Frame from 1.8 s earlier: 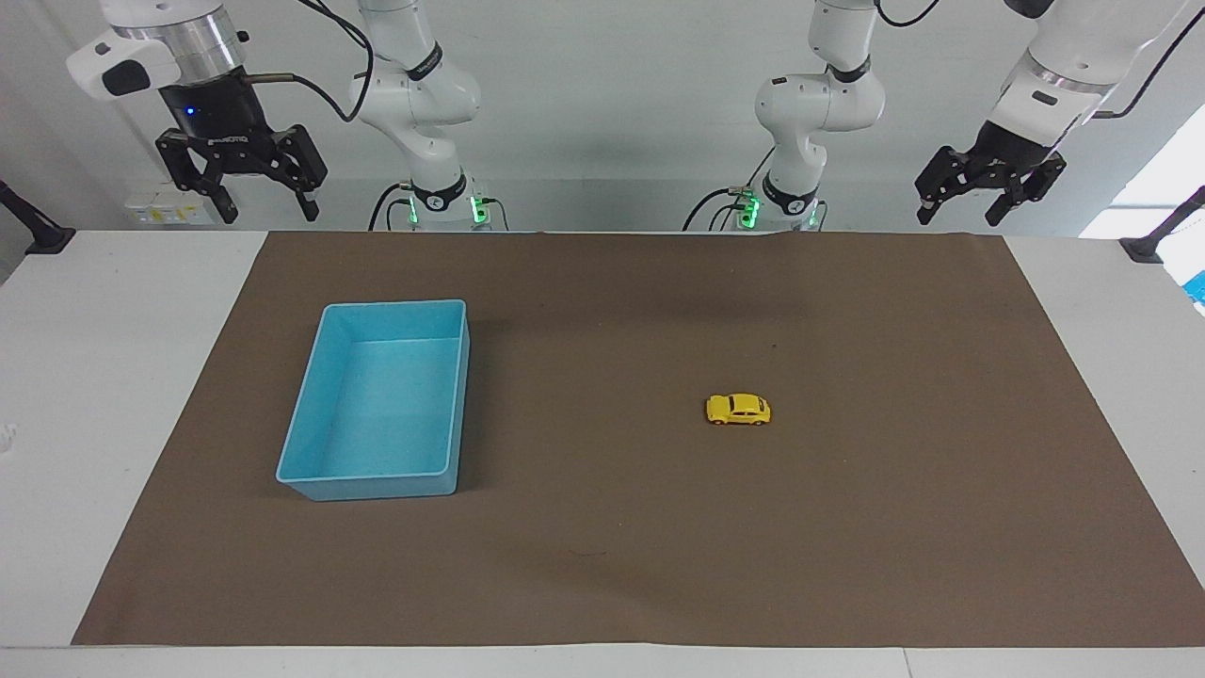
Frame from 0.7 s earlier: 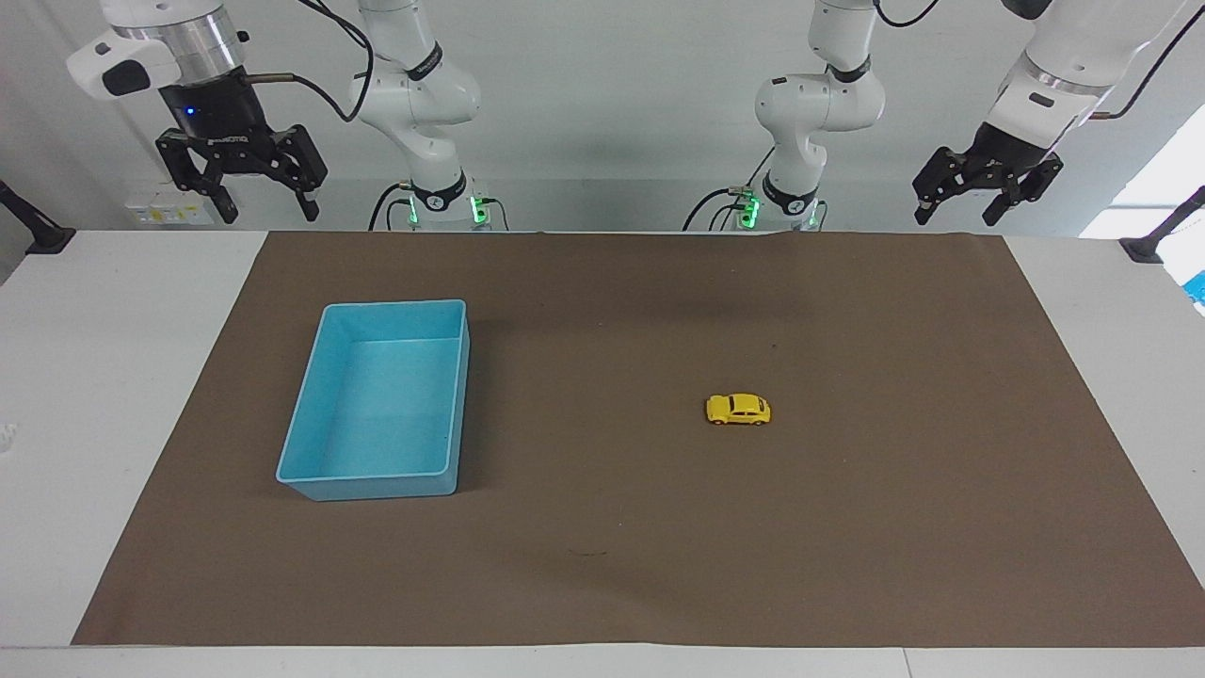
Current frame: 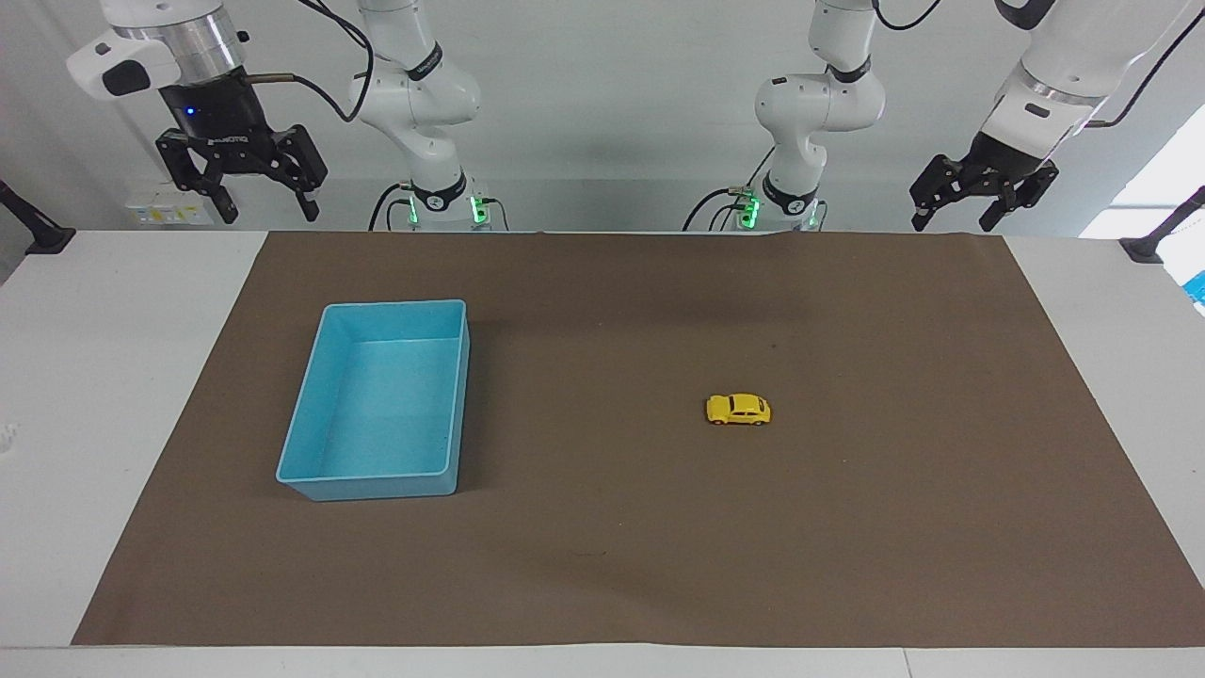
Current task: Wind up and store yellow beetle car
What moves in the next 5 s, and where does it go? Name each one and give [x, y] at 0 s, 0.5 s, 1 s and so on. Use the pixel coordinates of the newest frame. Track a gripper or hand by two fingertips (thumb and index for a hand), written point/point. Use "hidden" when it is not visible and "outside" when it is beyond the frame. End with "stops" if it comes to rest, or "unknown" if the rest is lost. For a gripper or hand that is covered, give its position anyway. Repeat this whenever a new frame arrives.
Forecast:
robot's left gripper: [923, 224]/[985, 224] [912, 249]/[972, 248] [905, 276]/[961, 269] [901, 307]/[931, 276] [894, 335]/[892, 291] [868, 365]/[849, 318] [815, 393]/[796, 346] [773, 413]/[757, 367] [761, 423]/[745, 378] [748, 428]/[733, 384] [741, 418]/[735, 399]

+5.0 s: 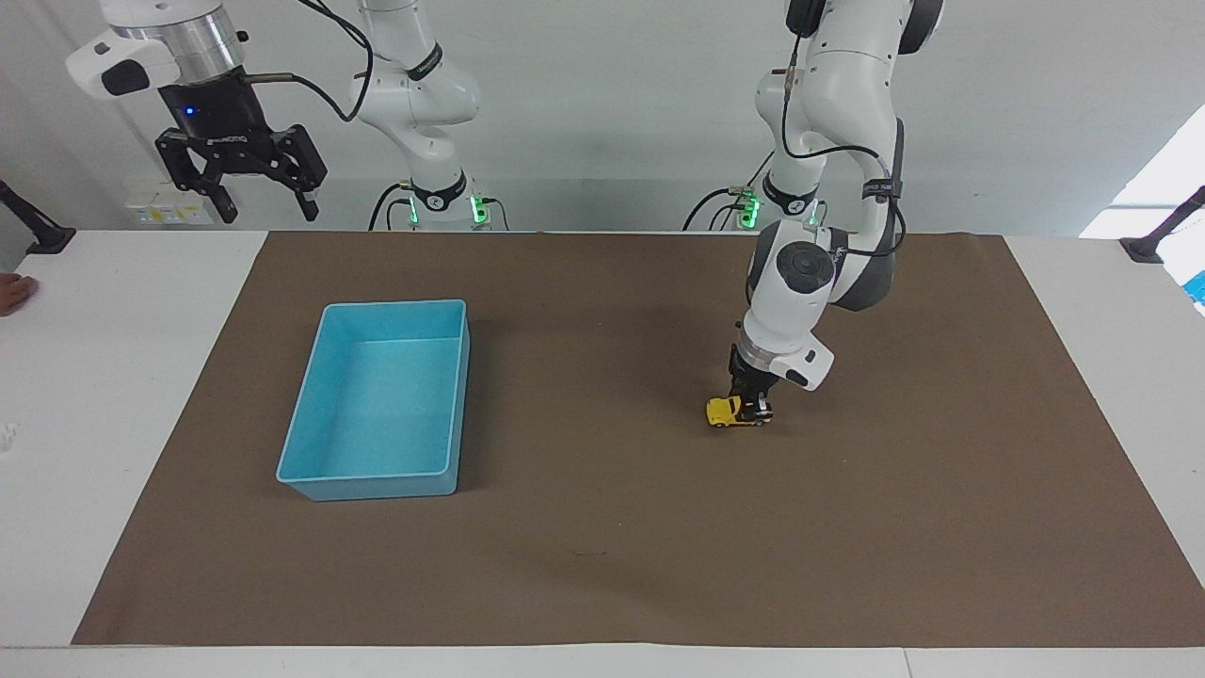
yellow toy beetle car: [738, 411] [745, 411] [756, 411] [804, 411] [778, 411] [683, 411] [556, 411] [510, 411] stops
human hand: [24, 299]/[34, 288] [26, 298]/[35, 288] [30, 297]/[38, 288] [47, 296]/[57, 286] stops
robot's left gripper: [741, 418]/[735, 399] [745, 418]/[739, 399] [780, 419]/[773, 399] [810, 418]/[803, 399] [818, 418]/[804, 373] [830, 408]/[815, 361] [833, 410]/[819, 363] [850, 417]/[839, 370] [884, 418]/[878, 372] [890, 401]/[905, 363] [887, 357]/[932, 337]
robot's right gripper: [233, 217]/[309, 216] [233, 217]/[309, 216] [233, 217]/[309, 216] [233, 217]/[309, 216] [233, 217]/[309, 216] [233, 217]/[309, 216] [234, 217]/[309, 216] [234, 217]/[310, 216] [240, 217]/[316, 215] [254, 215]/[331, 207] [287, 209]/[363, 191]

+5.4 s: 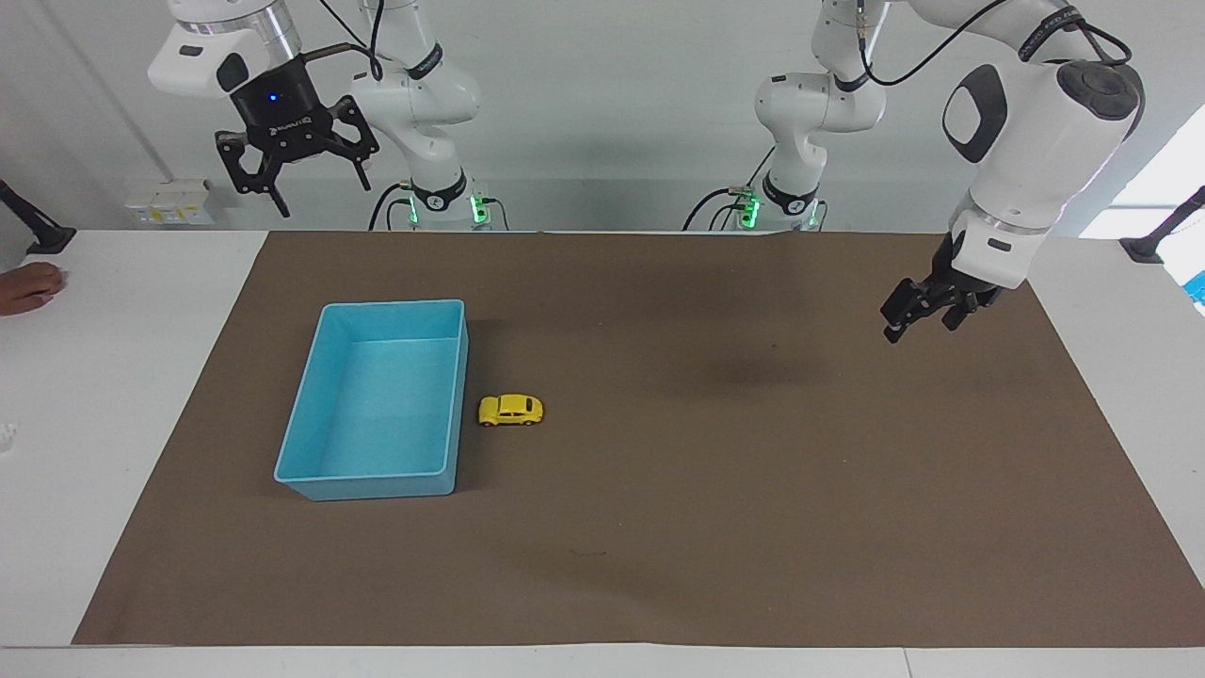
robot's left gripper: [897, 332]/[952, 323] [921, 294]/[981, 291] [929, 250]/[990, 248] [923, 236]/[984, 235] [925, 236]/[986, 234] [922, 232]/[983, 231] [932, 232]/[991, 230] [943, 225]/[1005, 223] stops
robot's right gripper: [289, 212]/[362, 186] [319, 216]/[381, 179] [351, 221]/[400, 180] [390, 235]/[422, 190] [401, 239]/[421, 192] [436, 260]/[446, 212] [452, 281]/[456, 231] [468, 301]/[471, 252] [475, 326]/[477, 276] [483, 356]/[485, 307] [487, 372]/[489, 324]

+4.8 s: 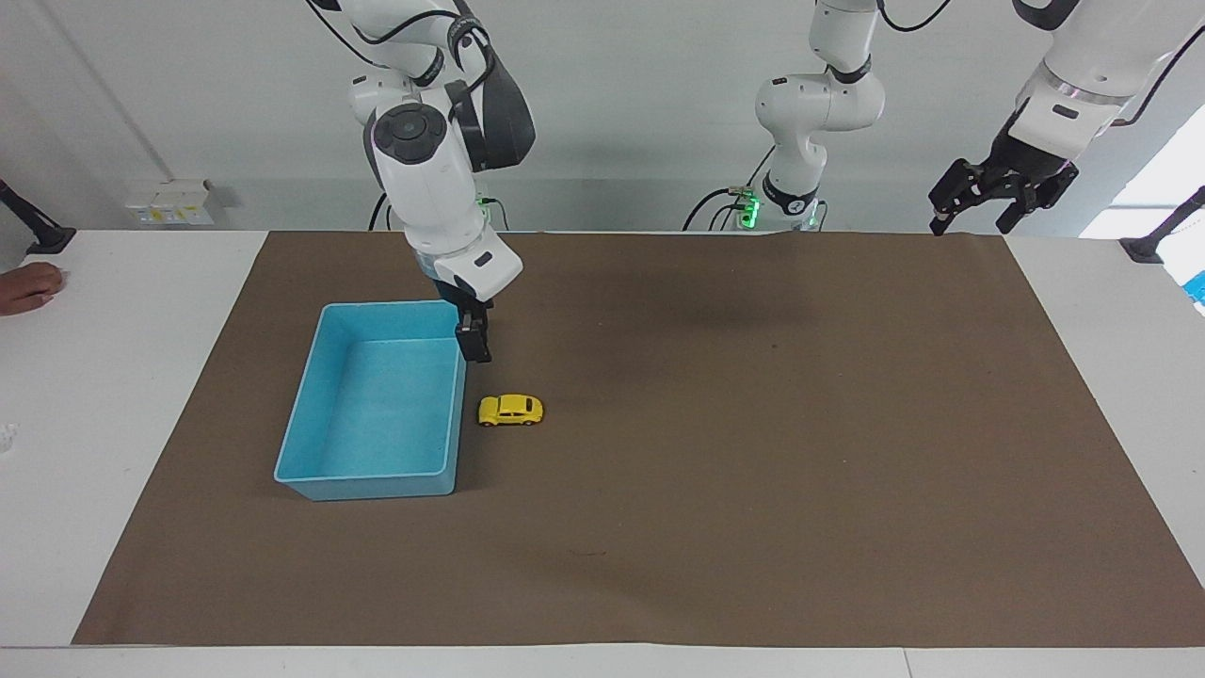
yellow toy beetle car: [510, 411] [510, 411] [510, 411] [510, 411] [510, 411] [510, 411] [510, 408] [511, 407] [515, 406] [516, 400] [502, 388]
robot's right gripper: [485, 364]/[487, 316] [490, 383]/[492, 335] [501, 397]/[501, 350] [507, 415]/[507, 369] [509, 423]/[509, 378] [517, 423]/[516, 379] [512, 424]/[512, 384] [514, 417]/[513, 396] [518, 418]/[518, 397] [521, 414]/[521, 393] [513, 401]/[514, 379]

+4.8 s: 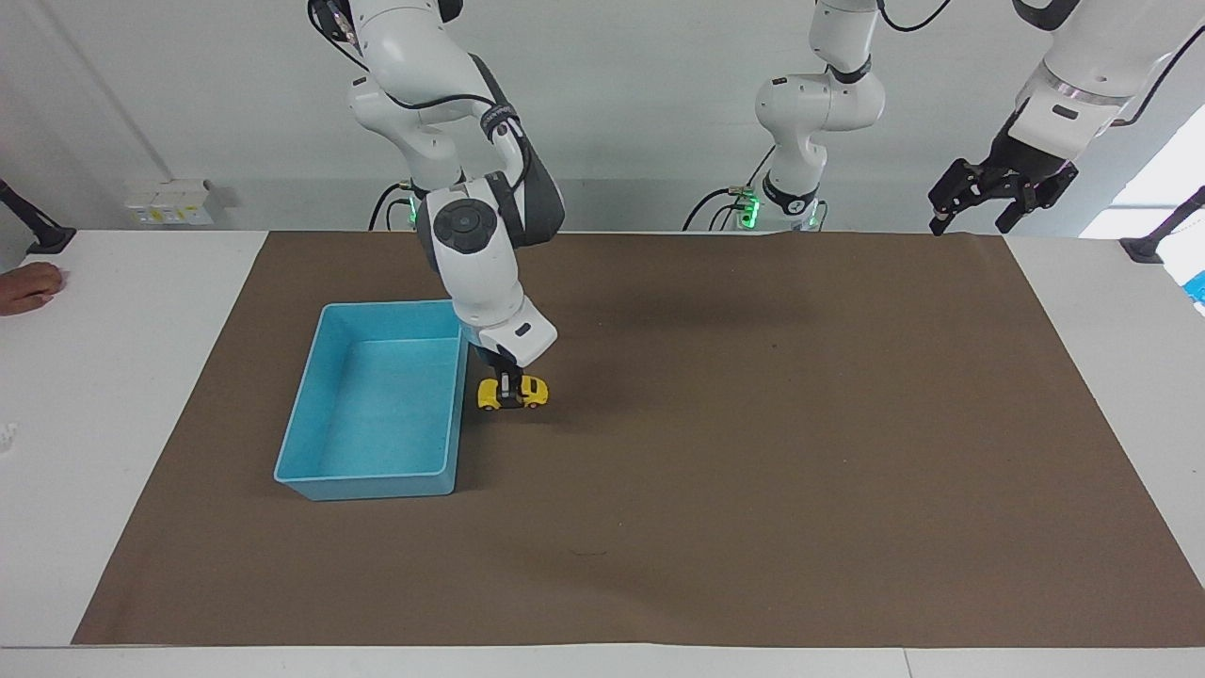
yellow toy beetle car: [512, 392] [481, 379] [455, 375] [427, 372] [399, 368] [382, 362] [381, 364] [382, 371] [386, 381] [388, 390] [388, 392]
robot's right gripper: [518, 406]/[518, 384] [491, 392]/[493, 369] [450, 387]/[452, 364] [415, 384]/[418, 360] [389, 376]/[392, 353] [384, 374]/[387, 351] [381, 377]/[385, 355] [383, 383]/[387, 362] [387, 393]/[390, 372] [390, 402]/[394, 382] [392, 406]/[395, 385]

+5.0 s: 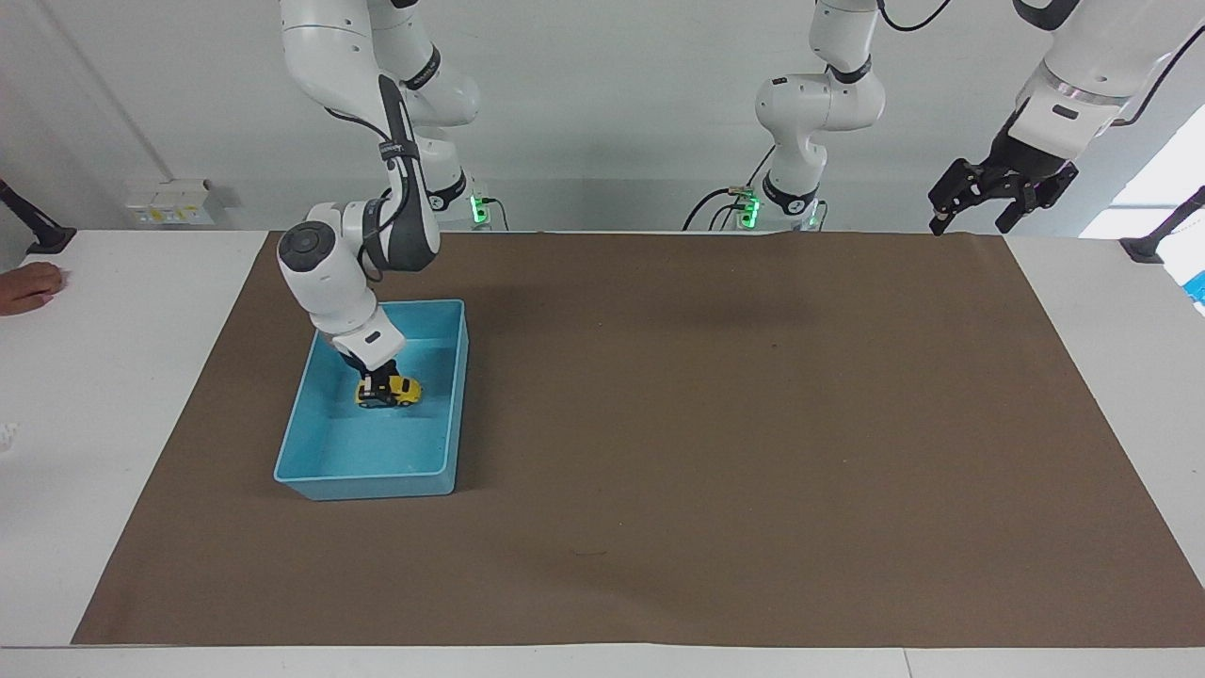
robot's right gripper: [391, 406]/[395, 385] [391, 406]/[395, 385] [387, 415]/[395, 372] [381, 404]/[389, 360] [377, 399]/[385, 354] [375, 400]/[384, 355] [368, 403]/[378, 358] [356, 394]/[370, 347] [333, 358]/[358, 311] [325, 336]/[358, 290] [311, 305]/[354, 261]

